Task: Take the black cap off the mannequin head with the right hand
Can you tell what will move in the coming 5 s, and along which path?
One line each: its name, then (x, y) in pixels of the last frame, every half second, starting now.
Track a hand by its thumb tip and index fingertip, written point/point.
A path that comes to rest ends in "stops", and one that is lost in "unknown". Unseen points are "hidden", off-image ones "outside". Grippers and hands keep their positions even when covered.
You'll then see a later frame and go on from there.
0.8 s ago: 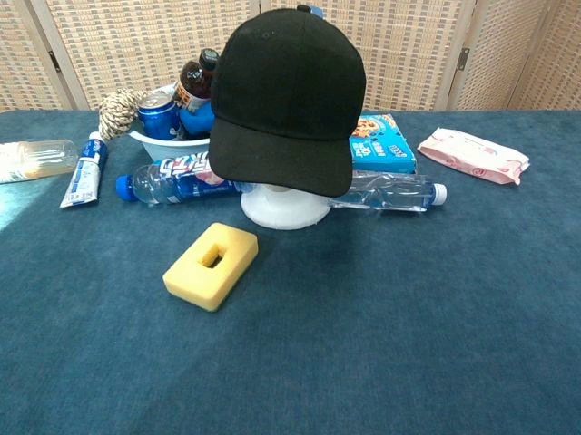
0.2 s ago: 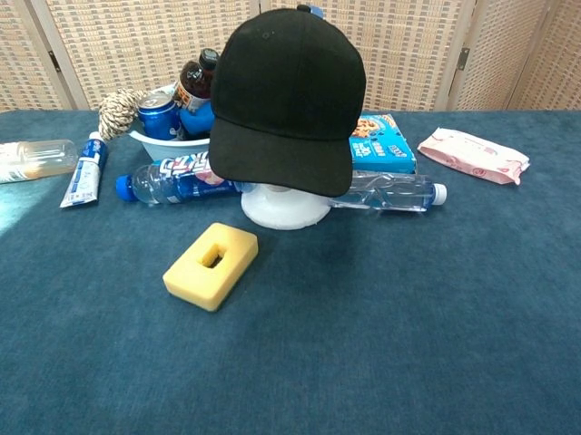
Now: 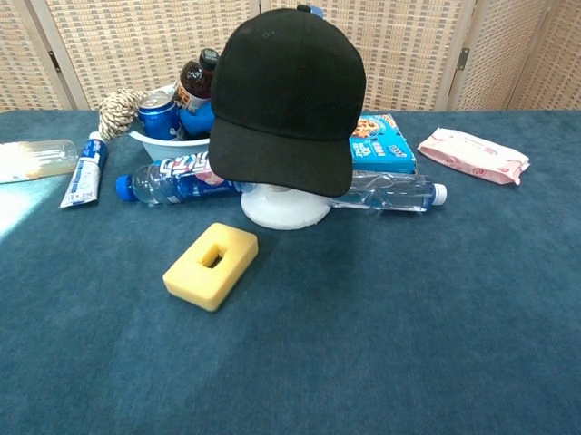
black baseball cap: (287, 103) (287, 103) (287, 103) (287, 103) (287, 103) (287, 100) (288, 95) (288, 82) (288, 70) (287, 58) (289, 39)
five-fingered robot hand: outside (579, 216)/(536, 104) (483, 205)/(424, 94) (409, 206)/(344, 96) (361, 211)/(291, 109) (328, 210)/(257, 115) (300, 185)/(258, 128) (290, 156)/(286, 132) (287, 133)/(292, 116) (284, 104)/(293, 88) (285, 49)/(299, 39)

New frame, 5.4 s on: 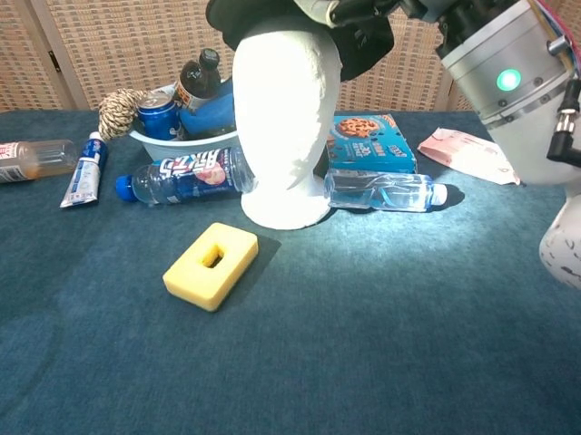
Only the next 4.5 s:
black baseball cap: (301, 7) (345, 0) (481, 0) (514, 65) (502, 118) (502, 132) (506, 143) (508, 158) (507, 168) (507, 168)
five-fingered robot hand: (294, 0)/(310, 0) outside outside (535, 63)/(553, 51) (508, 135)/(524, 125) (506, 163)/(517, 154) (511, 193)/(501, 147) (515, 214)/(485, 120) (519, 214)/(487, 105) outside

